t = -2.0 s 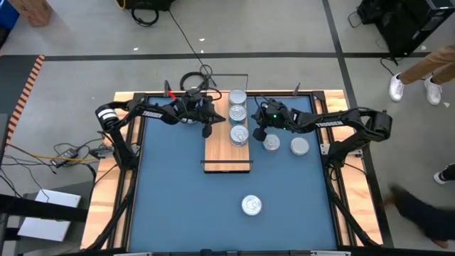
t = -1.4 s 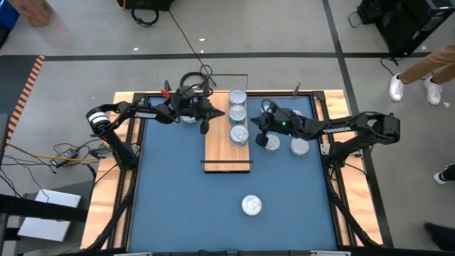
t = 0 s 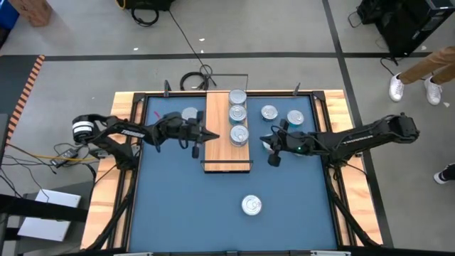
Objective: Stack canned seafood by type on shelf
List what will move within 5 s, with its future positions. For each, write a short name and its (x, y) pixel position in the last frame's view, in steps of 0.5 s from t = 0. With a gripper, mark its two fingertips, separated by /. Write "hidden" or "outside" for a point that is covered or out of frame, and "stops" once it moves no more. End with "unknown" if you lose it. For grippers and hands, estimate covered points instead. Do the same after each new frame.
flat silver seafood can: (300, 146) hidden hidden hidden hidden hidden hidden (275, 183) stops
robot's left gripper: (219, 137)/(219, 137) (207, 142)/(207, 142) (205, 147)/(205, 147) (205, 150)/(205, 150) (203, 150)/(203, 150) (203, 151)/(203, 151) stops
robot's right gripper: (260, 138)/(260, 138) (264, 140)/(264, 140) (273, 147)/(273, 147) (294, 152)/(294, 151) (299, 147)/(299, 147) (305, 149)/(305, 148) (298, 162)/(298, 162) (281, 186)/(281, 186) (274, 199)/(274, 197) (272, 201)/(273, 195) (273, 198)/(275, 192)

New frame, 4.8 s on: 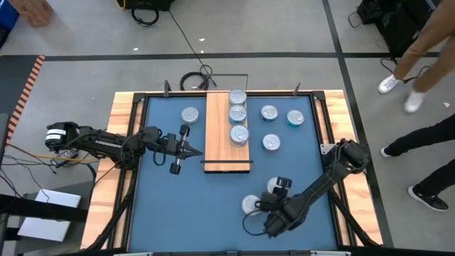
flat silver seafood can: (276, 186) (276, 186) (272, 187) (266, 187) (261, 187) (261, 187) (265, 185) (266, 184) (266, 184) hidden hidden
robot's right gripper: (273, 199)/(274, 193) (274, 199)/(275, 194) (274, 195)/(274, 195) (268, 191)/(268, 191) (261, 192)/(261, 192) (264, 187)/(264, 187) (268, 184)/(268, 184) (270, 184)/(271, 182) (268, 182)/(273, 176) (264, 186)/(270, 176) (267, 194)/(276, 183)

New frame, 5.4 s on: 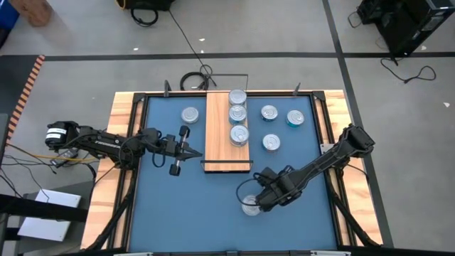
flat silver seafood can: hidden hidden hidden hidden hidden (236, 161) (228, 158) (226, 154) (226, 148) (225, 141) (222, 130)
robot's left gripper: (202, 156)/(202, 156) (202, 156)/(202, 156) (202, 155)/(202, 156) (207, 156)/(207, 156) (210, 153)/(209, 155) (217, 151)/(215, 153) (219, 151)/(216, 153) (222, 156)/(218, 158) (221, 155)/(219, 156) (221, 145)/(219, 146) (217, 124)/(215, 125)
robot's right gripper: (269, 192)/(278, 182) (268, 192)/(277, 182) (268, 192)/(272, 187) (274, 195)/(275, 187) (263, 182)/(262, 177) (243, 163)/(240, 162) (237, 163)/(234, 161) (236, 160)/(233, 158) (236, 161)/(232, 159) (235, 162)/(231, 156) (244, 147)/(244, 143)

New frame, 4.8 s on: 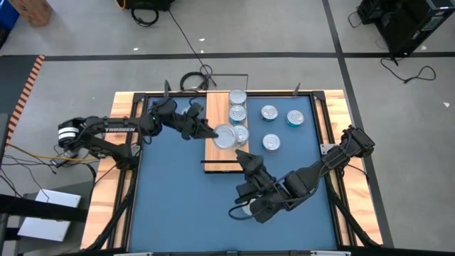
flat silver seafood can: (225, 137) (218, 121) (212, 106) (210, 100) (210, 100) (210, 100) (212, 101) stops
robot's left gripper: (220, 135)/(217, 136) (209, 108)/(208, 109) (204, 101)/(205, 100) (203, 98)/(205, 98) (204, 100)/(206, 99) (204, 100)/(207, 100) (205, 100)/(209, 101) (205, 98)/(209, 101) (203, 106)/(203, 106) stops
robot's right gripper: (238, 156)/(237, 150) (263, 131)/(263, 130) (267, 125)/(268, 125) stops

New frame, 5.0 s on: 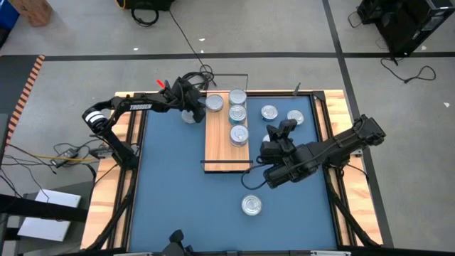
can with orange and teal label: (271, 143) (271, 143) (271, 143) (271, 143) (271, 143) (271, 143) (271, 143) (271, 145) (272, 149) (273, 153) (263, 167)
robot's left gripper: (206, 106)/(206, 106) (206, 104)/(206, 104) (208, 107)/(208, 107) (208, 106)/(208, 106) (209, 105)/(209, 105) (204, 101)/(204, 101) (198, 110)/(198, 110) (198, 128)/(198, 128) (200, 139)/(200, 139) (200, 143)/(200, 144) (200, 151)/(200, 151)
robot's right gripper: (268, 127)/(268, 126) (268, 126)/(268, 126) (268, 126)/(268, 126) (268, 126)/(268, 126) (268, 127)/(268, 127) (273, 128)/(273, 128) (280, 137)/(280, 137) (273, 152)/(275, 148) (272, 152)/(273, 146) (272, 154)/(272, 154) (269, 184)/(269, 184)

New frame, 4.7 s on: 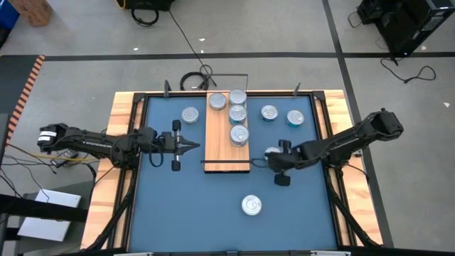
can with orange and teal label: (273, 155) (257, 175) (240, 195) (228, 194) (227, 192) (229, 194) stops
silver pull-tab can: (251, 205) (251, 205) (251, 205) (251, 205) (251, 205) (251, 205) (252, 205) (253, 204) hidden (262, 196) (262, 196)
robot's left gripper: (200, 145)/(200, 146) (199, 156)/(199, 156) (196, 172)/(196, 172) (196, 187)/(195, 190) (206, 190)/(203, 199) (205, 191)/(202, 200) (206, 191)/(203, 200) (206, 191)/(203, 200) (206, 191)/(203, 200) (206, 190)/(204, 197) (205, 197)/(205, 197)
robot's right gripper: (273, 164)/(273, 164) (264, 195)/(264, 195) (242, 200)/(242, 200) (228, 197)/(228, 197) (227, 196)/(227, 196) (228, 203)/(228, 200) (251, 206)/(251, 205) (264, 197)/(264, 197) (253, 199)/(253, 195) (243, 205)/(243, 202) (239, 204)/(238, 204)

